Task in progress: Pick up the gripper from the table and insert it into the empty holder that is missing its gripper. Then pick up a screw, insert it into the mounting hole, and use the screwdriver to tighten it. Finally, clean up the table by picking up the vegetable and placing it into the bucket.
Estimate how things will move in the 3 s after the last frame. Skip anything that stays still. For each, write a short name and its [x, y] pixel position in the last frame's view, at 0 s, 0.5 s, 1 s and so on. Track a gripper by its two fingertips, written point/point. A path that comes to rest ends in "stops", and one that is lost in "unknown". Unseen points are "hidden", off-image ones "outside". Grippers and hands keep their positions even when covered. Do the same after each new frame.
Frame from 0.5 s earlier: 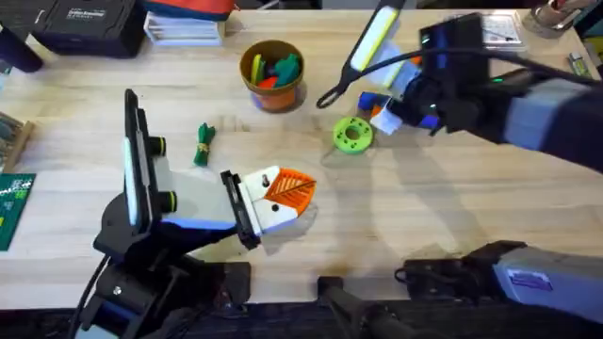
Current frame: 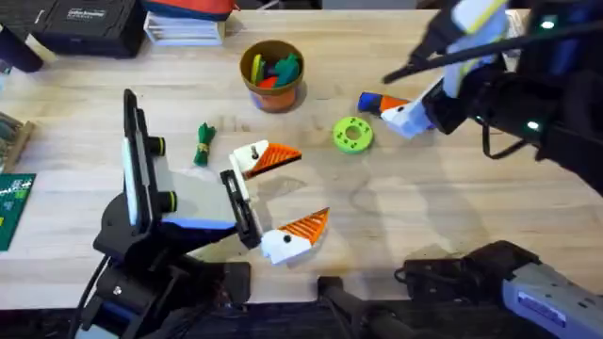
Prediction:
green toy vegetable bundle: [204, 145] [204, 145] [204, 145] [204, 145] [215, 108] [227, 70] [236, 40]
left gripper: [301, 155]/[330, 207] [262, 148]/[297, 182] [222, 140]/[264, 156] [183, 133]/[232, 131] [199, 97]/[235, 96] [215, 61]/[238, 60] [228, 32]/[240, 32]
right gripper: [380, 103]/[431, 57] [377, 105]/[427, 60] [373, 108]/[424, 63] [370, 111]/[421, 67] stops

